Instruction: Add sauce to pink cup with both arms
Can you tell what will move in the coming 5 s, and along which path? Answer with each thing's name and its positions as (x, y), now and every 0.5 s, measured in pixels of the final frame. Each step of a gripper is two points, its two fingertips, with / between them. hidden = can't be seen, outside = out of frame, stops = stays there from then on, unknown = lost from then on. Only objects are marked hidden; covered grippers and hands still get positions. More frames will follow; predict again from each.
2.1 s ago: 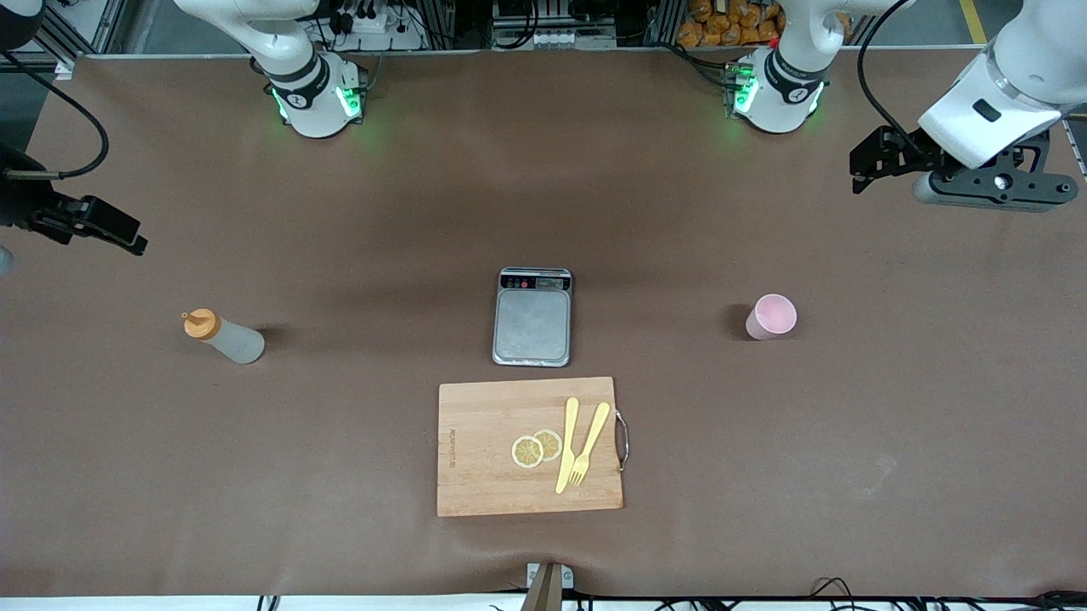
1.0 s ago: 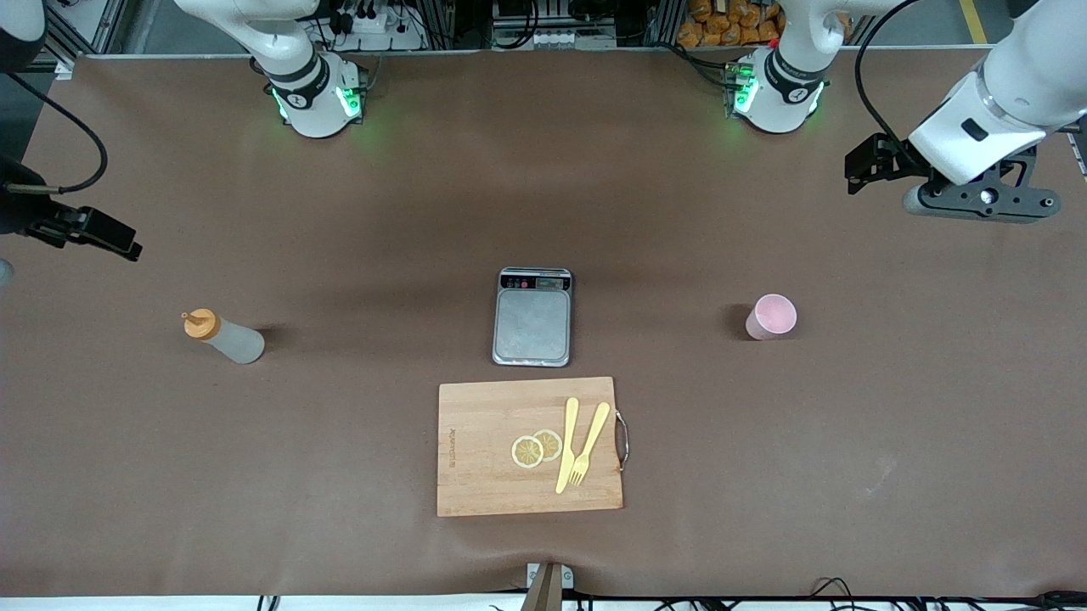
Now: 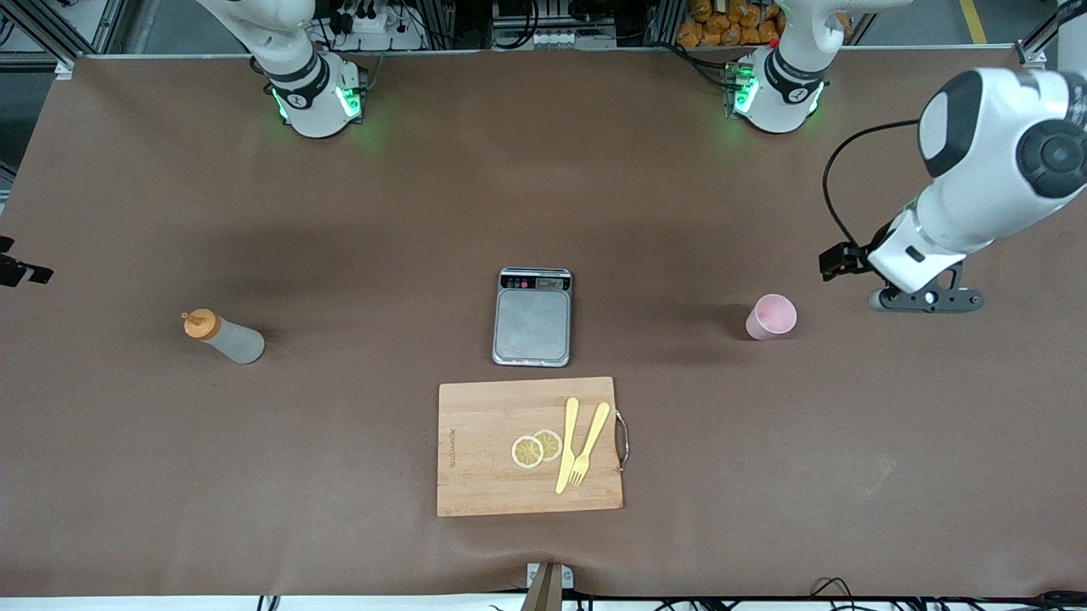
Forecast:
pink cup: (771, 317) (771, 317) (771, 317) (771, 317) (773, 319) (772, 314) (762, 300) (684, 272) (591, 253) (542, 267) (527, 299)
robot's left gripper: (828, 276)/(885, 277) (803, 309)/(854, 310) (785, 314)/(832, 315) (774, 315)/(814, 316) (781, 319)/(788, 319) (791, 325)/(793, 325) (780, 304)/(783, 304) (703, 273)/(706, 273) (605, 252)/(607, 252) (561, 267)/(563, 266) (546, 301)/(548, 301)
robot's right gripper: (11, 247)/(49, 275) (60, 268)/(68, 301) (121, 288)/(116, 328) (168, 295)/(158, 338) (195, 298)/(188, 342) (217, 304)/(213, 349) (231, 311)/(228, 356) (243, 312)/(241, 354) (248, 325)/(247, 338) stops

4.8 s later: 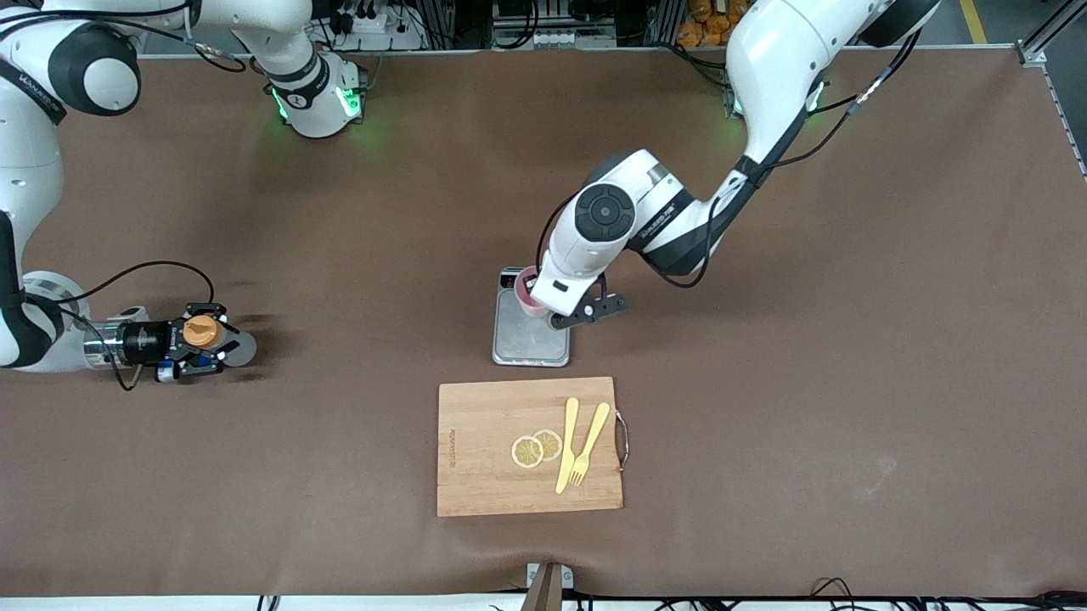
pink cup: (532, 292) (520, 308) stops
sauce bottle with orange cap: (221, 341) (239, 347) (257, 351) (271, 358) (299, 365) (328, 368) (386, 355) (439, 333) (452, 313) (445, 294) (447, 290)
robot's left gripper: (551, 290)/(553, 290) (538, 303)/(540, 303) (531, 304)/(534, 303) (516, 308)/(551, 296) (549, 296)/(599, 280) (681, 310)/(739, 301) (779, 288)/(843, 287) (864, 244)/(934, 246) (876, 210)/(947, 213) (885, 210)/(956, 213) (885, 204)/(956, 207)
robot's right gripper: (245, 330)/(244, 343) (263, 337)/(263, 348) (282, 338)/(284, 350) (295, 346)/(296, 357) (328, 353)/(330, 364) (361, 355)/(362, 367) (409, 341)/(411, 352) (453, 319)/(453, 330) (454, 301)/(454, 311) (442, 281)/(441, 292) (441, 280)/(439, 290)

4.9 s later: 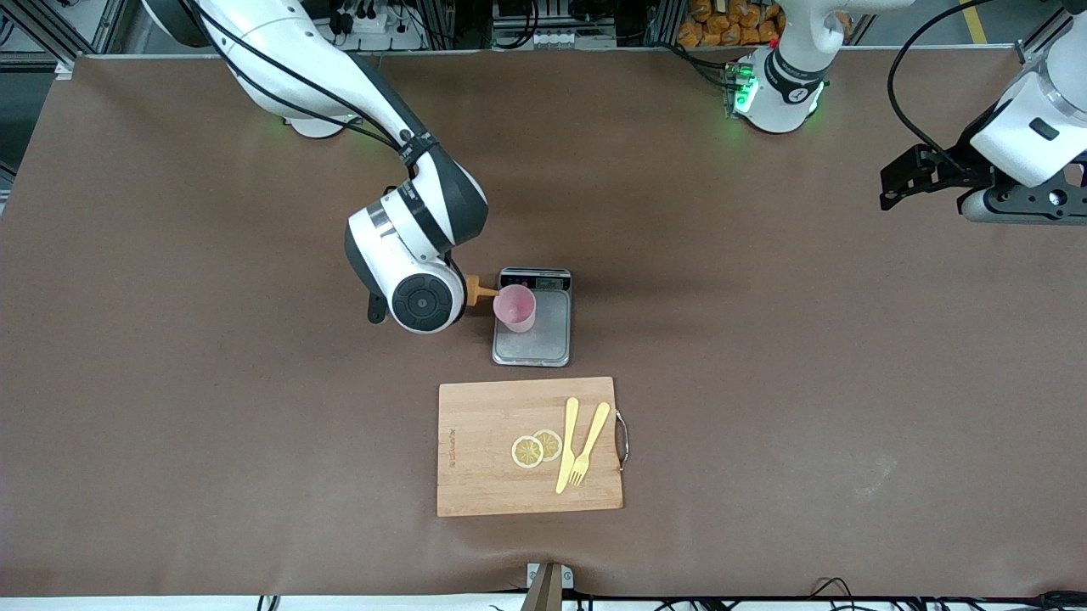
sauce bottle with orange cap: (447, 289) (449, 294) (457, 298) (459, 299) (459, 299) (438, 312) (394, 324) (313, 335) (241, 335) (221, 331) (224, 326)
robot's right gripper: (441, 278)/(440, 288) (433, 287)/(431, 298) (441, 287)/(440, 298) (442, 288)/(440, 299) (442, 288)/(440, 299) (429, 299)/(427, 310) (394, 310)/(393, 321) (344, 320)/(346, 332) (272, 322)/(275, 334) (240, 320)/(242, 331) (247, 313)/(248, 324)

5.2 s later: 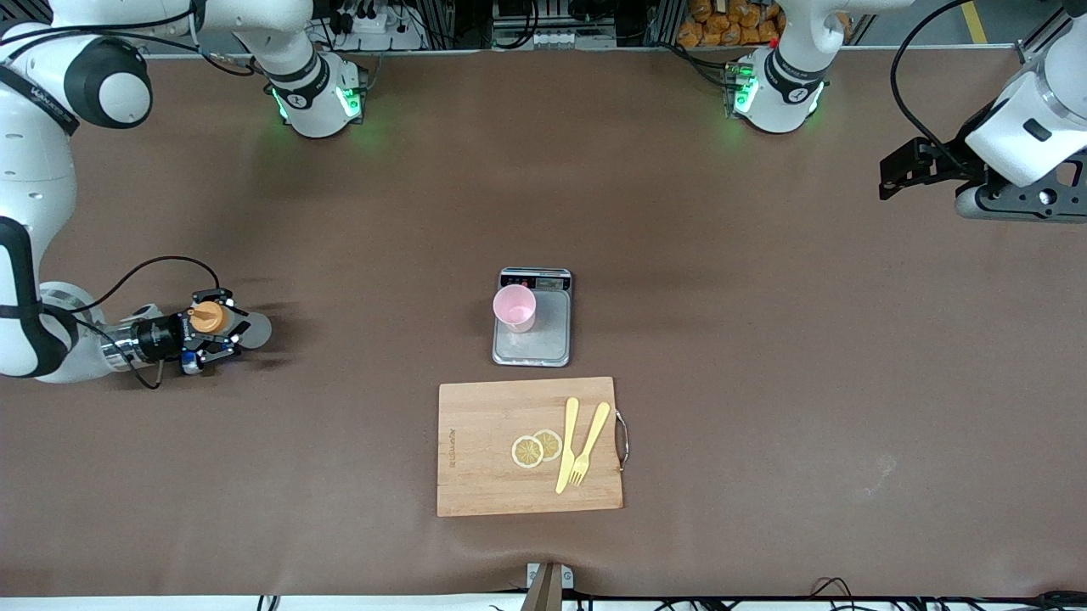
robot's right gripper: (253, 311)/(254, 321) (259, 309)/(261, 319) (263, 308)/(265, 318) (251, 298)/(257, 331) (213, 298)/(221, 344) (185, 282)/(195, 329) (153, 265)/(169, 314) (160, 243)/(185, 292) (152, 208)/(191, 252) (107, 186)/(164, 216) (63, 186)/(120, 209)

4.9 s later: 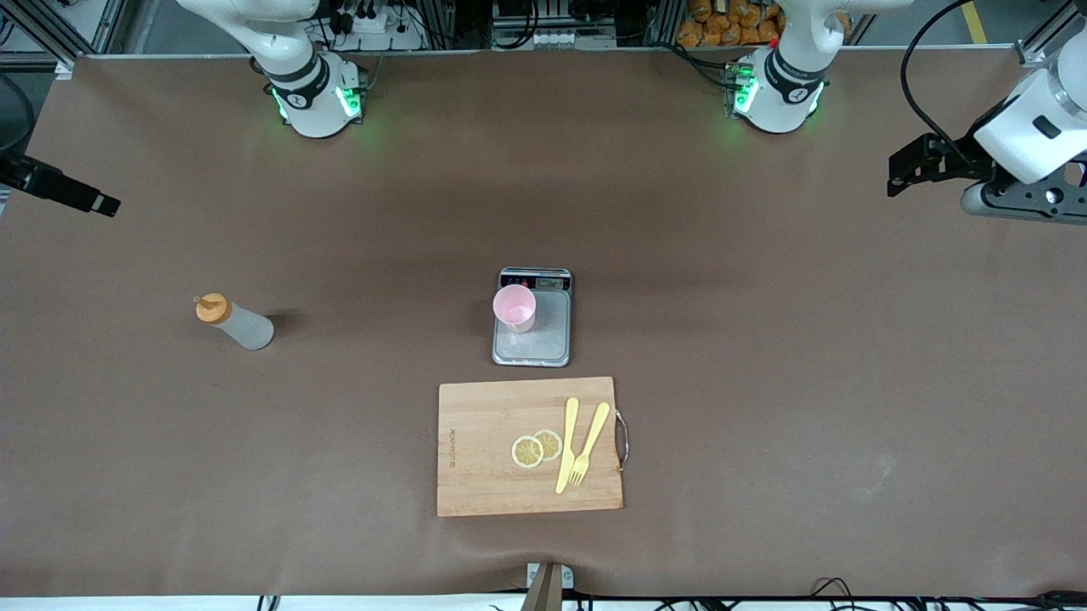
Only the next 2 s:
robot's right gripper: (61, 184)/(118, 208) (75, 206)/(134, 225) (73, 209)/(134, 225) (62, 214)/(125, 231) (58, 220)/(125, 235)

